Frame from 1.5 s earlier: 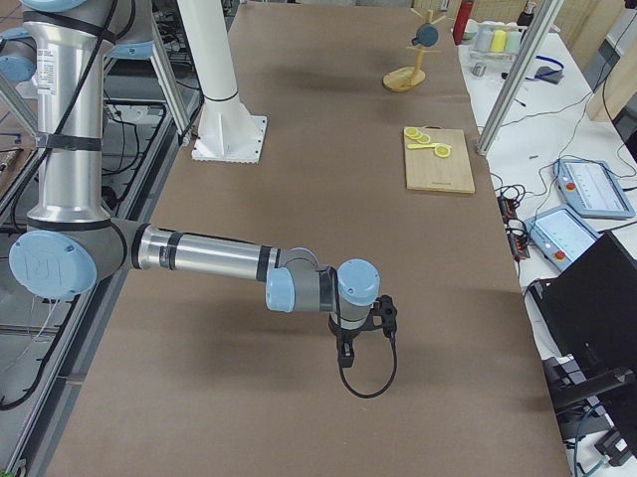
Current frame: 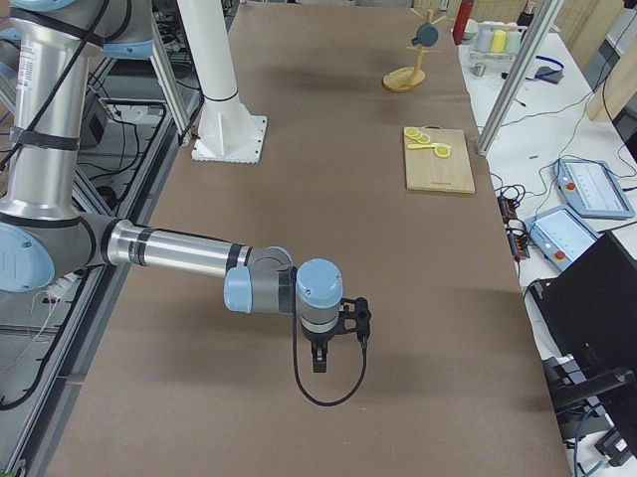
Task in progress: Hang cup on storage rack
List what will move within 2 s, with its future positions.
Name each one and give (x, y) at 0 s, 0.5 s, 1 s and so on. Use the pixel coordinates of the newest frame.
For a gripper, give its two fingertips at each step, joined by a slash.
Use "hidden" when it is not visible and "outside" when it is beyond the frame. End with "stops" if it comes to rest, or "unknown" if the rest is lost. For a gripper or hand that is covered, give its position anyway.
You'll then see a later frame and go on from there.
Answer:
robot's right gripper: (319, 328)/(320, 364) (318, 327)/(319, 363) (317, 313)/(317, 349) (316, 309)/(316, 344) (318, 305)/(318, 340)

